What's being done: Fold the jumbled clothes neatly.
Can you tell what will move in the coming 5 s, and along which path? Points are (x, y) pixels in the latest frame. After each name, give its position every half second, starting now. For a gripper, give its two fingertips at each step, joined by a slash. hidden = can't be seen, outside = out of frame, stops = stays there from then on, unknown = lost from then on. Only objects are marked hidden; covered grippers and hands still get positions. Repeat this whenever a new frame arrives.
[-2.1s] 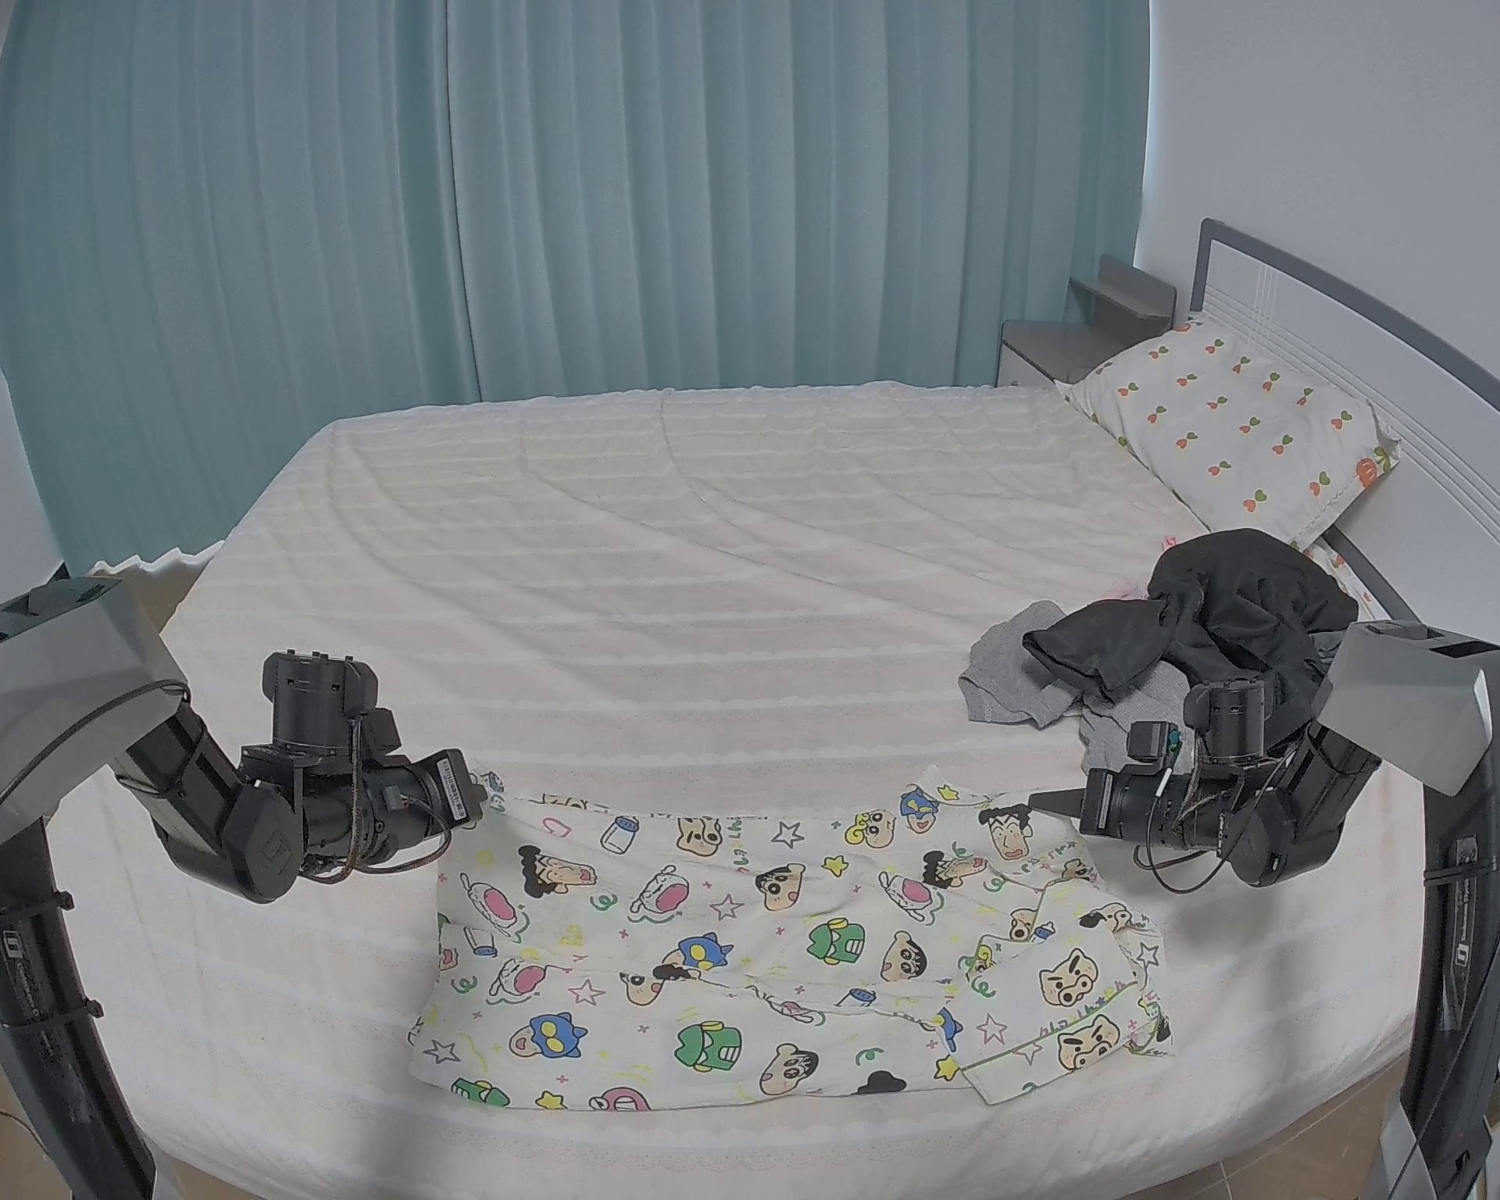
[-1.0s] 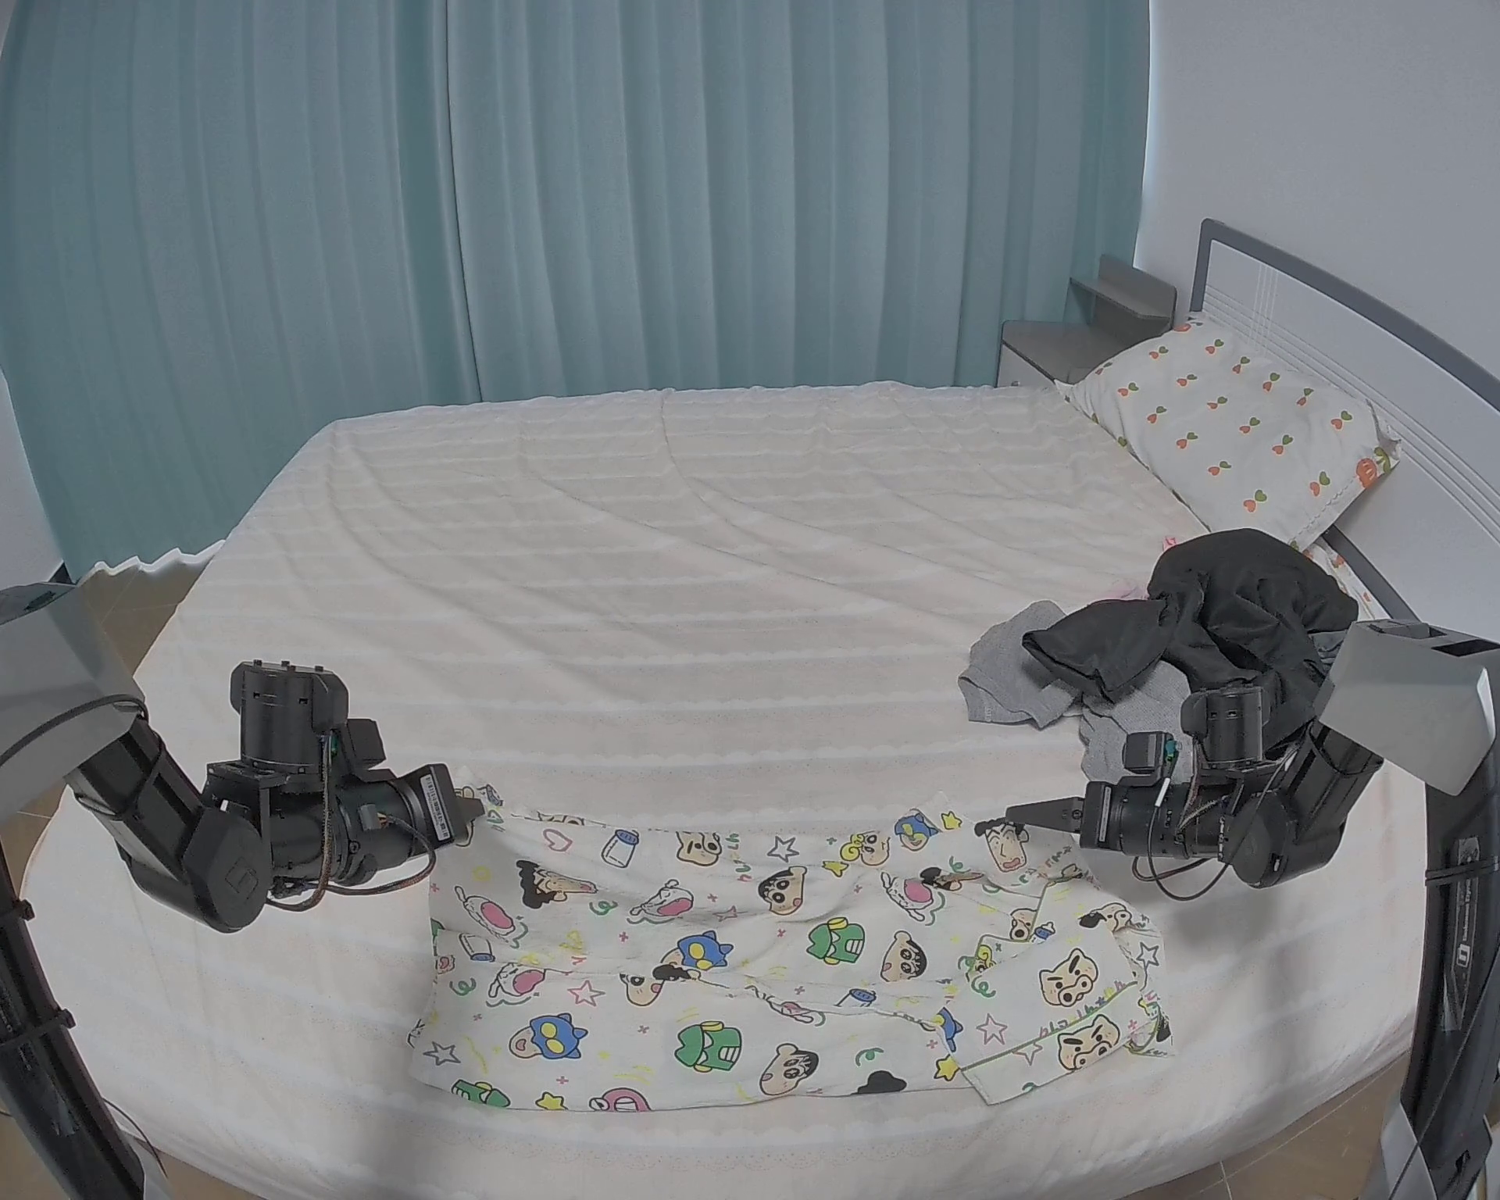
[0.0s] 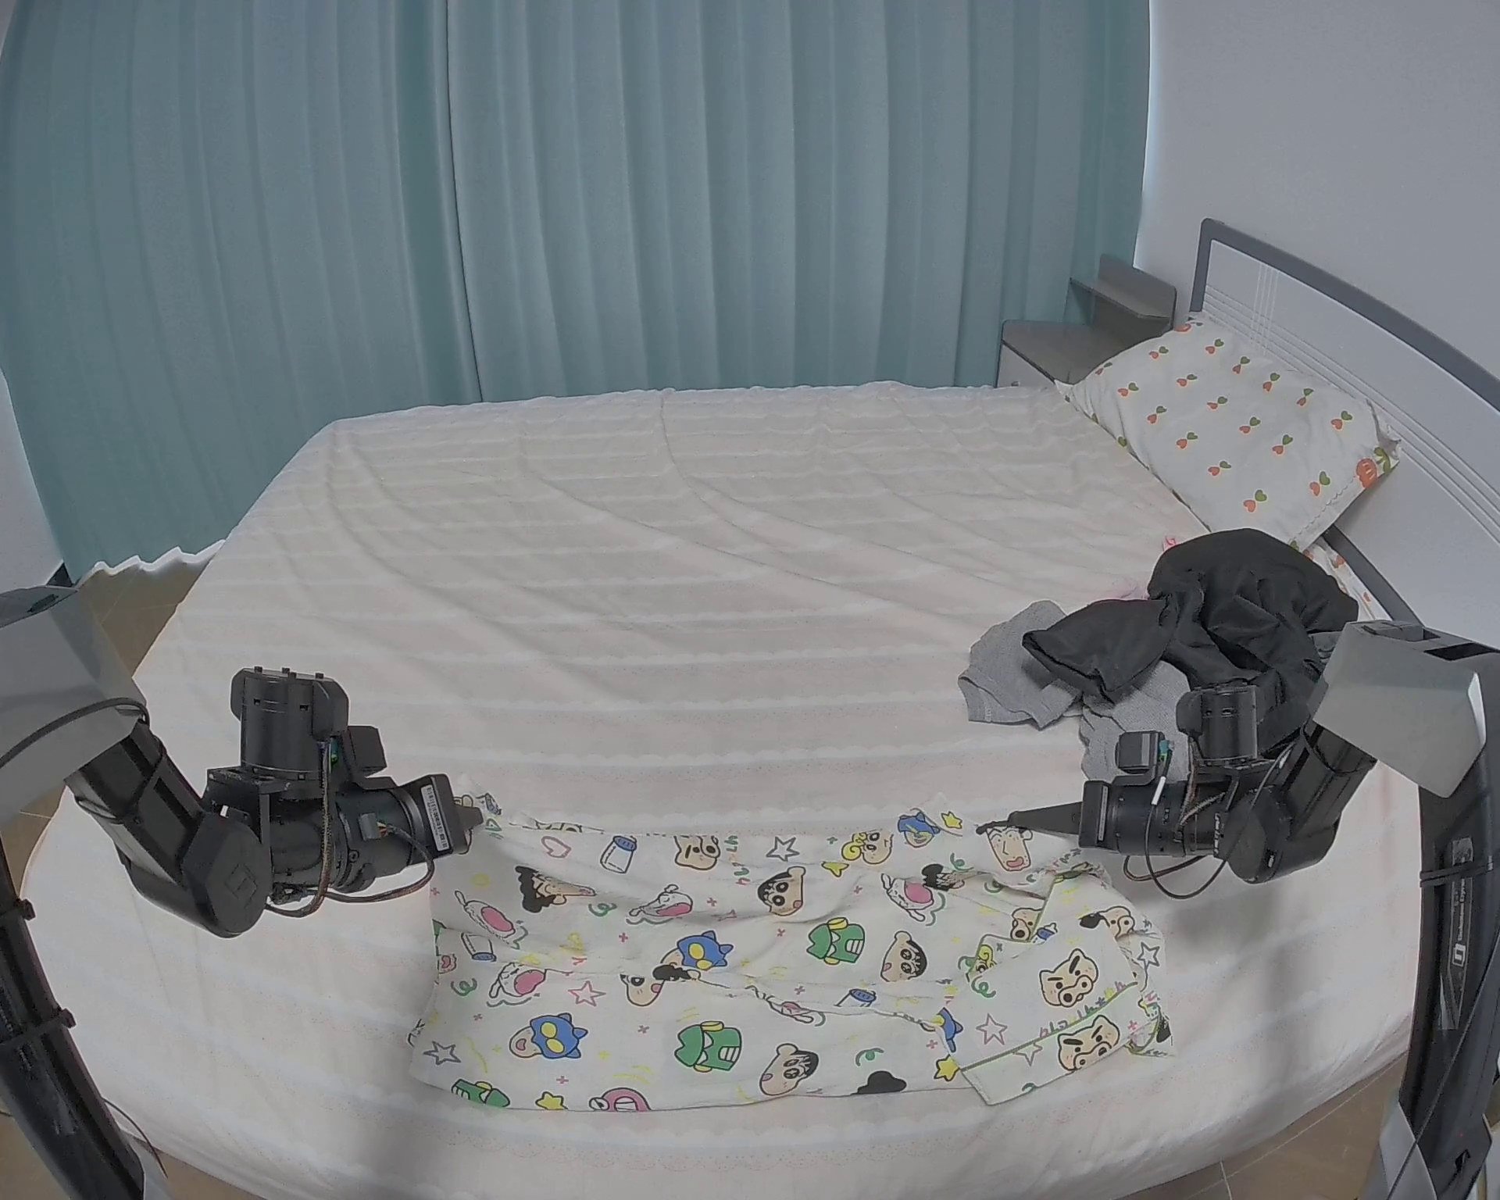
white cartoon-print shirt: (780, 959) (786, 986) (791, 1008) (796, 1012) (797, 1013) (797, 1013) (798, 1013) (800, 1013) stops
robot's left gripper: (474, 822)/(477, 821) (456, 857)/(460, 856) (467, 907)/(471, 907) (424, 983)/(514, 979) (388, 983)/(455, 942) (399, 945)/(421, 857) (401, 964)/(426, 882) stops
robot's right gripper: (1020, 817)/(1021, 818) (1059, 864)/(1060, 863) (1069, 918)/(1071, 918) (1069, 941)/(1119, 929) (1123, 861)/(1177, 860) (962, 825)/(1035, 854) (963, 919)/(1044, 943) (1012, 901)/(1091, 924) (1032, 855)/(1114, 874) (1058, 894)/(1075, 895) (1068, 871)/(1072, 872)

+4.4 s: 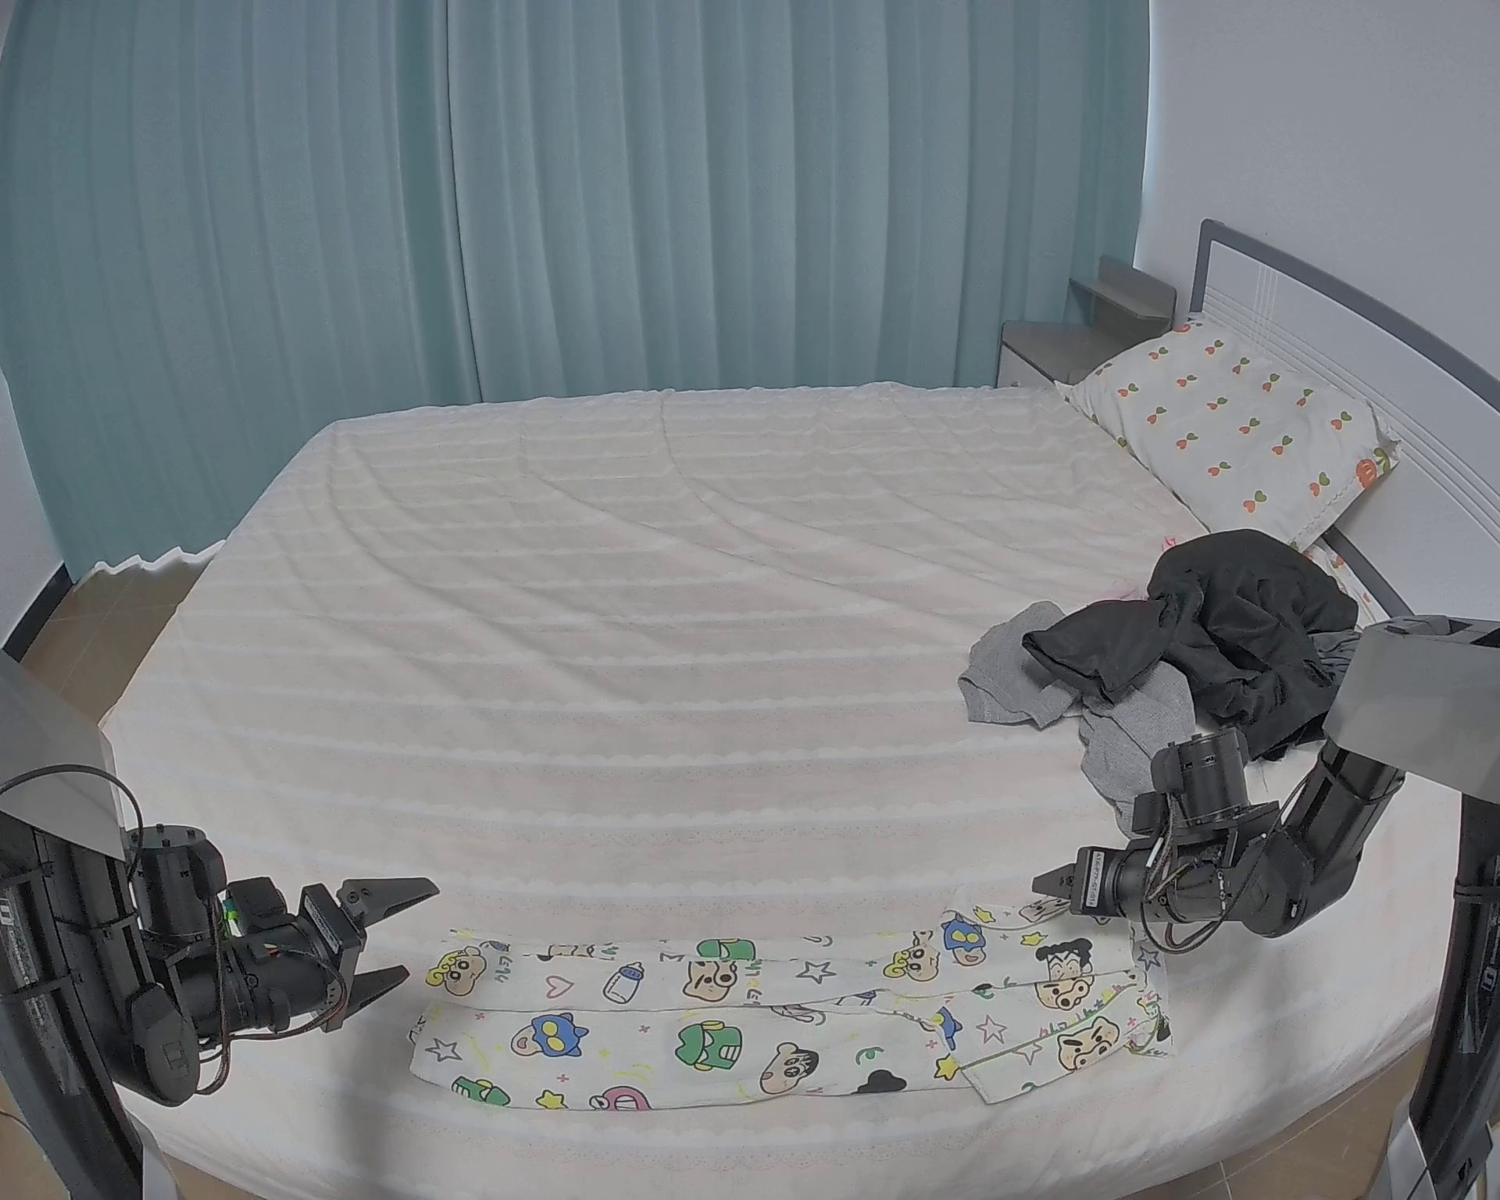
robot's left gripper: (403, 970)/(431, 890) (403, 970)/(431, 890) (403, 970)/(430, 890) (403, 970)/(430, 890) (403, 970)/(430, 890) (403, 970)/(430, 890) (403, 970)/(431, 890) (400, 954)/(448, 891) (416, 976)/(498, 963) (433, 934)/(513, 913) (462, 946)/(526, 932)
robot's right gripper: (1044, 884)/(1092, 890) (1065, 880)/(1069, 880) (1077, 808)/(1081, 808) (1083, 864)/(1087, 864) (1049, 851)/(1138, 858) (961, 885)/(1055, 901) (971, 938)/(1061, 958) (1009, 884)/(1094, 918) (1039, 871)/(1114, 910) (1028, 903)/(1105, 935) (1026, 909)/(1103, 941)

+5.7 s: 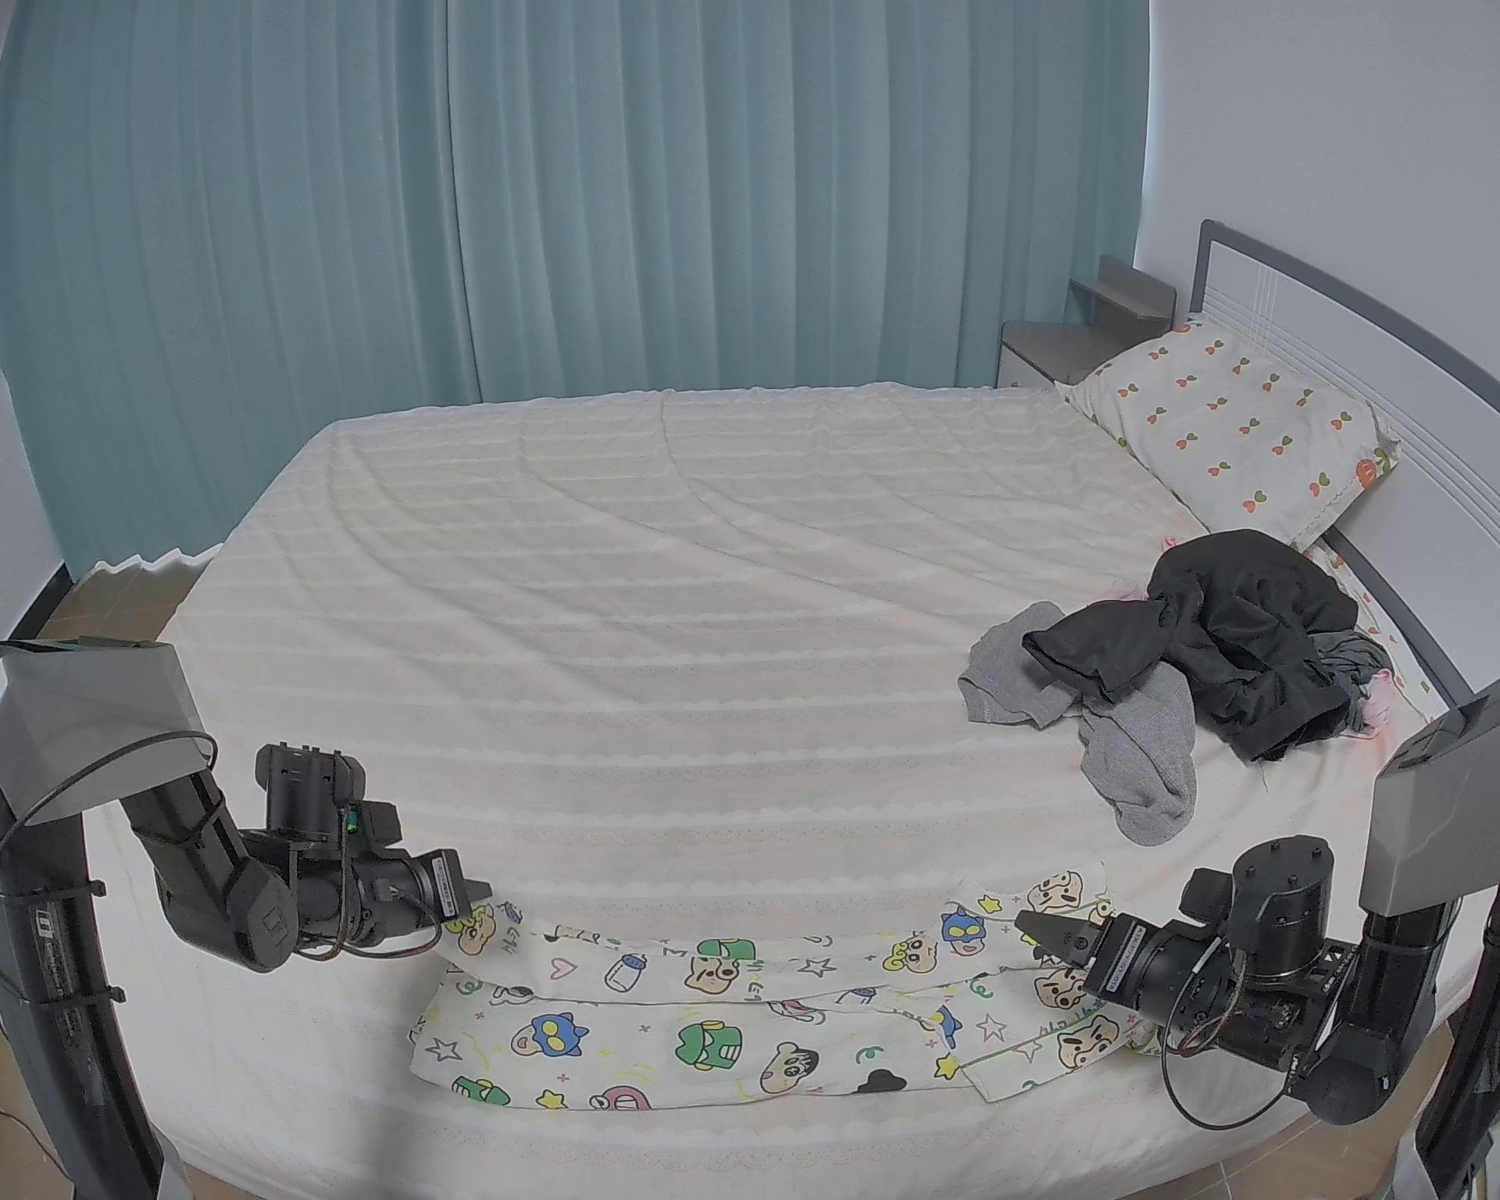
white cartoon-print shirt: (797, 1005) (787, 996) (777, 986) (782, 991) (788, 1000) (790, 1003) (790, 1003) (790, 1003) (792, 1003) (783, 1004) (738, 996)
robot's left gripper: (482, 884)/(486, 883) (481, 789)/(485, 788) (485, 774)/(489, 773) (470, 893)/(474, 893) (448, 955)/(452, 955) (449, 987)/(453, 988) (402, 987)/(476, 1001) (401, 978)/(484, 973) (449, 993)/(534, 995) (489, 1000)/(494, 1000) (409, 954)/(413, 954)

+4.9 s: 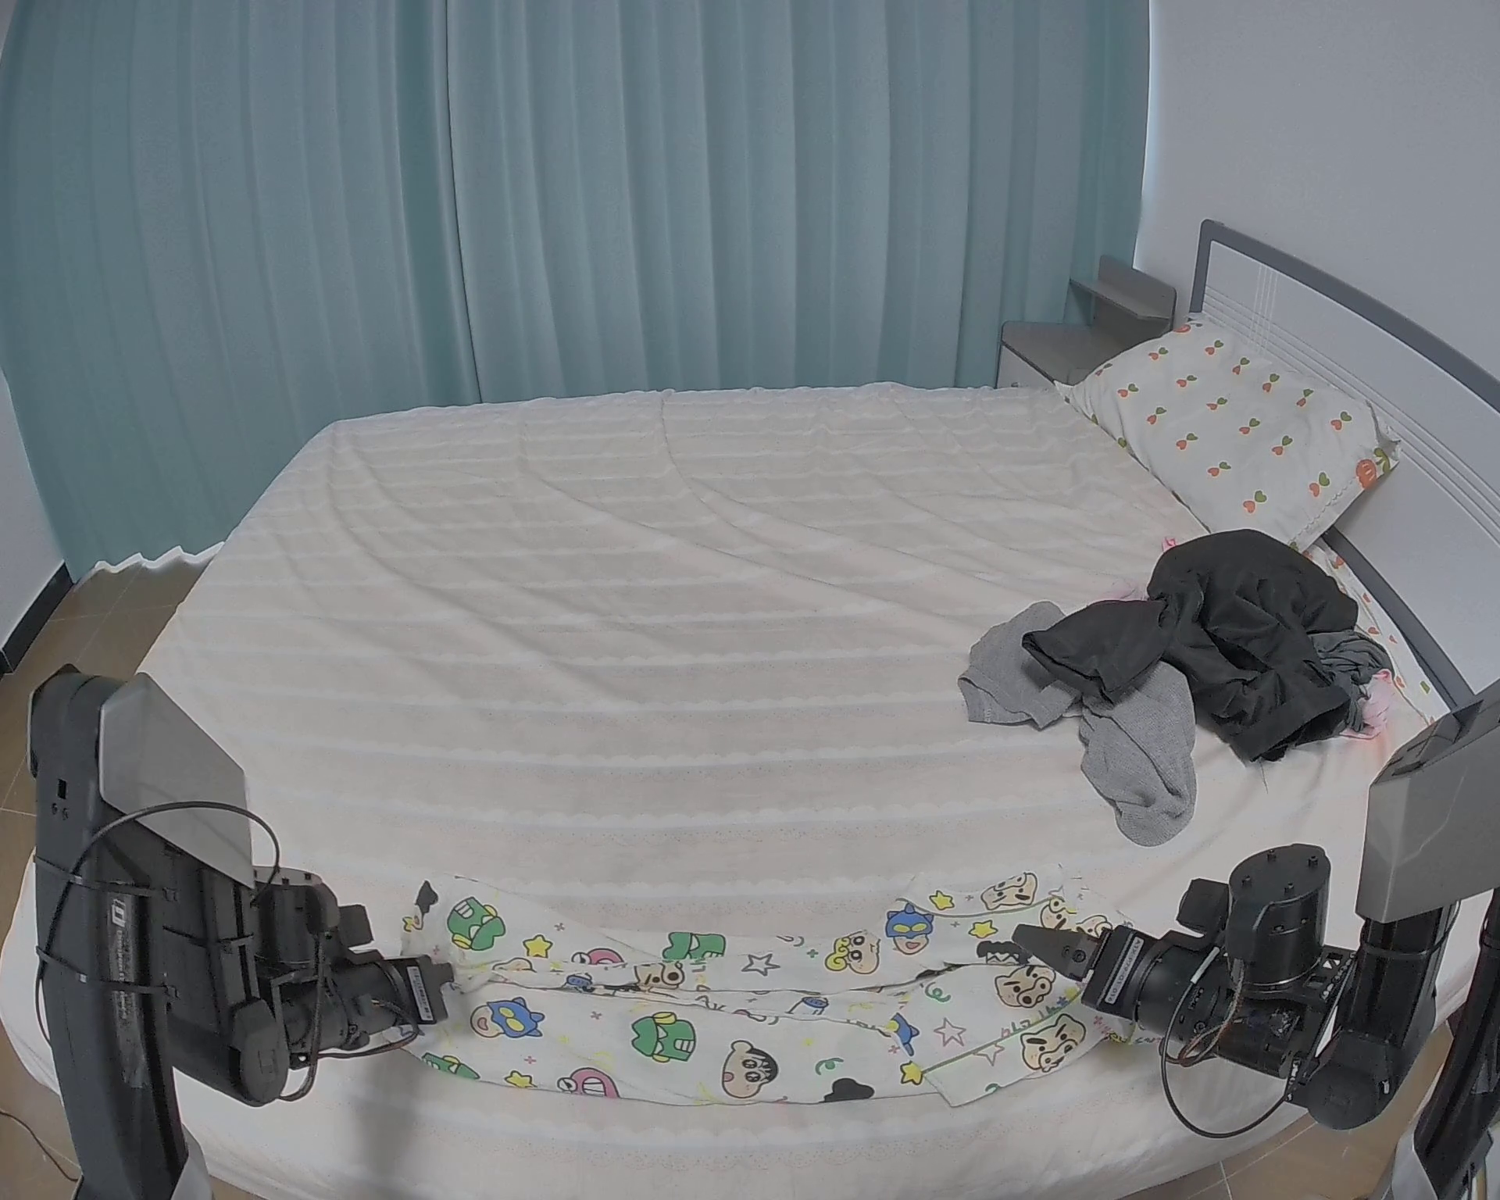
white cartoon-print shirt: (755, 998) (670, 987) (546, 971) (491, 962) (534, 964) (557, 967) (579, 970) (599, 968) (601, 948) (596, 943) (672, 948)
robot's left gripper: (430, 966)/(435, 965) (299, 915)/(303, 913) (151, 839)/(153, 836) (216, 822)/(219, 820) (442, 840)/(448, 838) (659, 856)/(666, 853) (618, 895)/(722, 855) (564, 944)/(662, 874) (553, 944)/(643, 867) (540, 926)/(620, 842) (527, 920)/(604, 835)

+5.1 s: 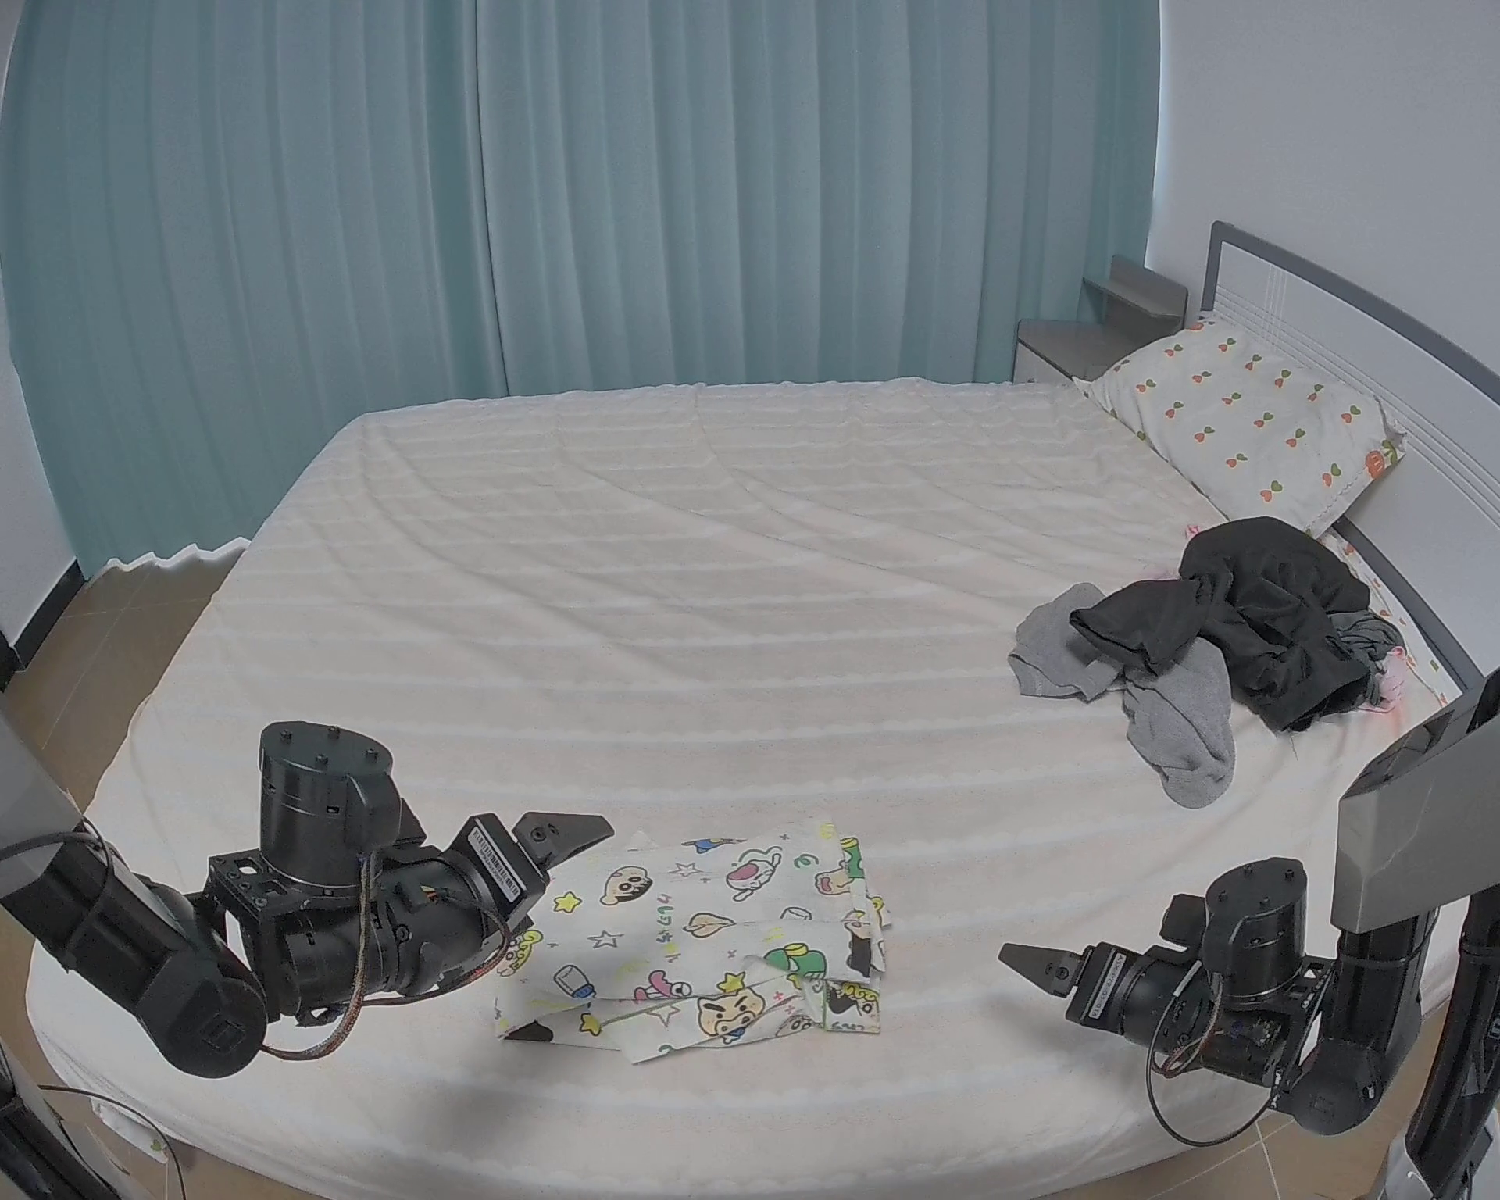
white cartoon-print shirt: (691, 949) (795, 949) (802, 963) (804, 966) (809, 966) stops
robot's left gripper: (524, 918)/(600, 832) (512, 931)/(577, 842) (506, 931)/(567, 842) (506, 930)/(568, 842) (507, 933)/(569, 845) (507, 933)/(570, 846) (510, 941)/(573, 854) (518, 947)/(581, 862) (521, 969)/(584, 887) stops
robot's right gripper: (1007, 949)/(1088, 975) (948, 905)/(1035, 918) (918, 932)/(1005, 936) (926, 954)/(948, 954) (981, 987)/(983, 986) (999, 1011)/(1002, 1010) (975, 1006)/(1044, 984) (936, 858)/(1014, 861) (890, 833)/(969, 849) (886, 843)/(965, 858) (935, 849)/(938, 850)

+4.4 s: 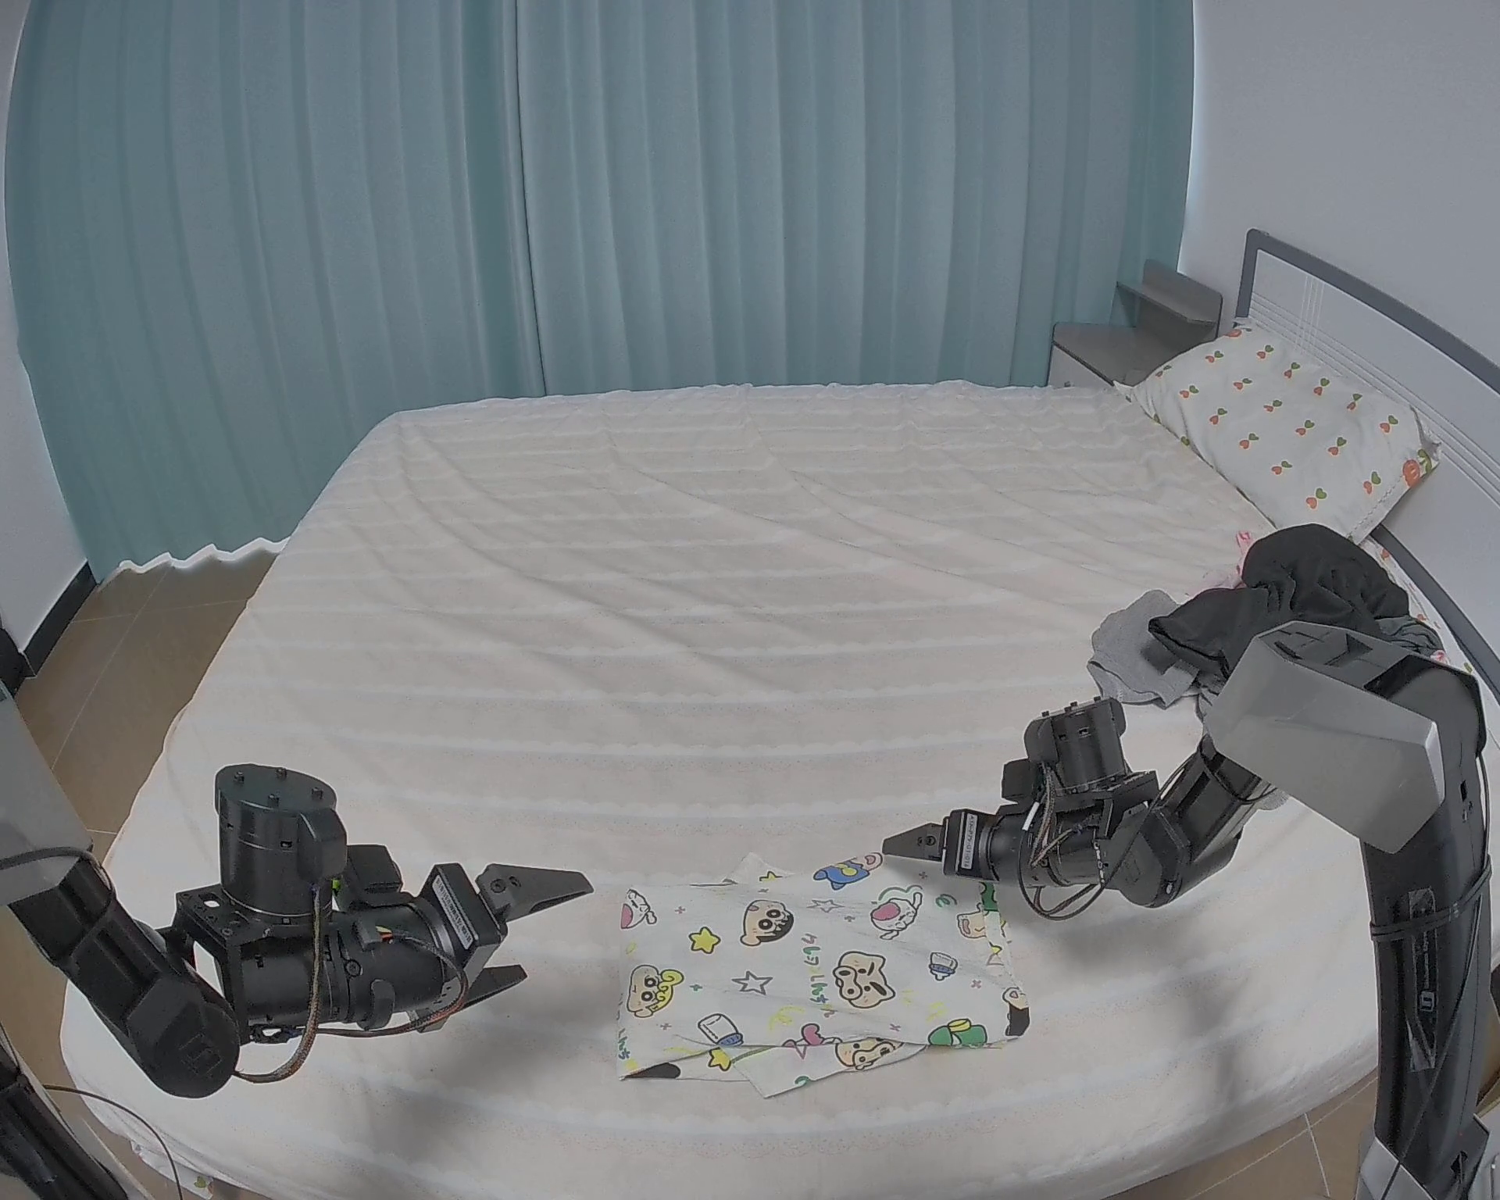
robot's left gripper: (520, 971)/(583, 889) (520, 970)/(583, 888) (520, 970)/(583, 888) (520, 968)/(583, 886) (529, 941)/(599, 870) (556, 945)/(648, 913) (605, 945)/(705, 924) (637, 964)/(740, 948) (699, 966)/(706, 965) (693, 946)/(700, 944) (669, 943)/(676, 941)
robot's right gripper: (888, 844)/(967, 859) (927, 852)/(931, 852) (960, 836)/(964, 837) (977, 831)/(981, 832) (950, 824)/(1020, 844) (944, 919)/(1033, 929) (908, 946)/(1001, 955) (895, 939)/(986, 952) (934, 950)/(939, 951) (926, 940)/(931, 941) (902, 935)/(908, 936)

